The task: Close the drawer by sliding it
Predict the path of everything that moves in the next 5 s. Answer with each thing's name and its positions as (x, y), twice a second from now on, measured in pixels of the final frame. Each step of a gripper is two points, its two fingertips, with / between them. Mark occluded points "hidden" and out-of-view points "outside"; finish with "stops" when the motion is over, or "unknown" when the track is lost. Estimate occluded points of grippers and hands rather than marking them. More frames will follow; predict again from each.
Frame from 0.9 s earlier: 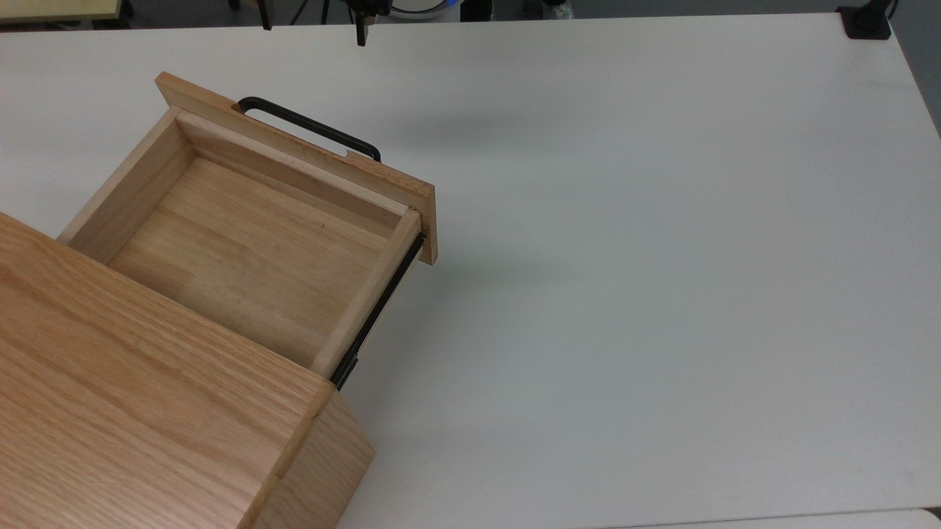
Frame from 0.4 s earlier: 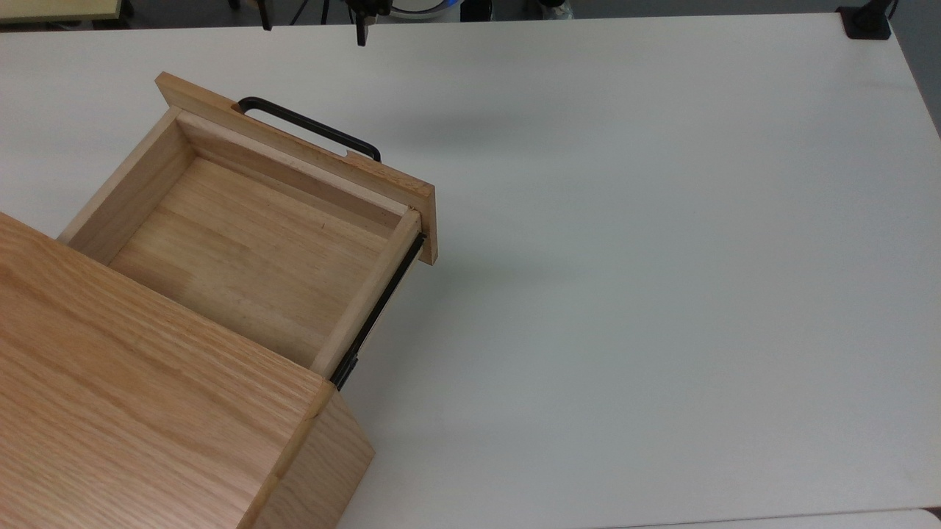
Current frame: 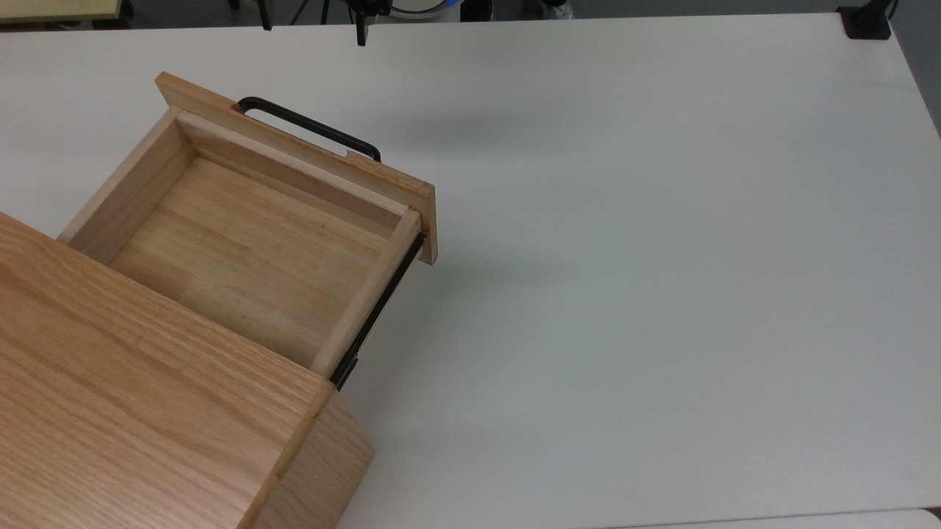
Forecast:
wooden drawer with black handle: (247, 241) (247, 241) (247, 241) (247, 241) (243, 246) (232, 260) (207, 296) (166, 349) (138, 387) (122, 408) (122, 408)
gripper: (274, 27)/(359, 40) (274, 27)/(359, 40) (285, 32)/(369, 43) (307, 61)/(378, 68) (351, 131)/(352, 131) (342, 149)/(342, 149) (308, 190)/(308, 190) (267, 237)/(268, 238) (224, 275)/(225, 275) (206, 286)/(207, 286) (204, 281)/(204, 282)

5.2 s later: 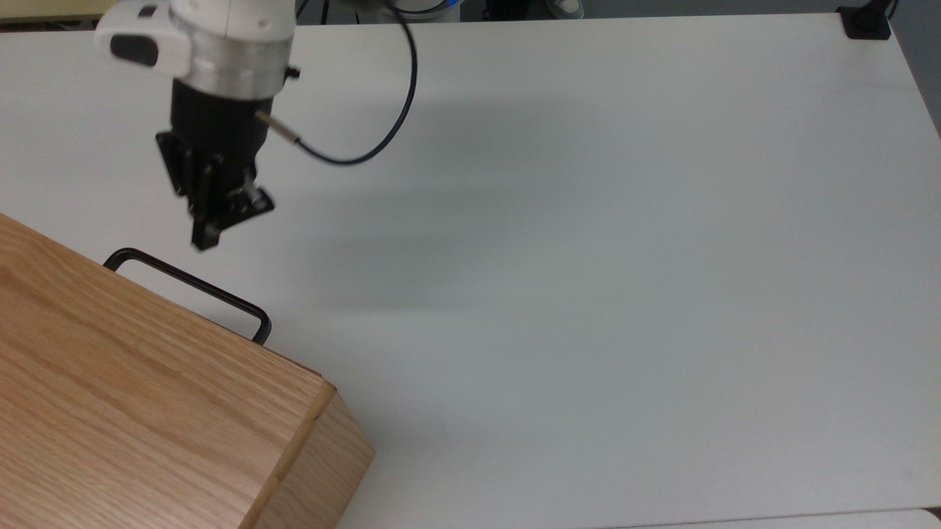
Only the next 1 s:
gripper: (205, 247)/(205, 248) (308, 158)/(309, 159) (359, 61)/(377, 66)

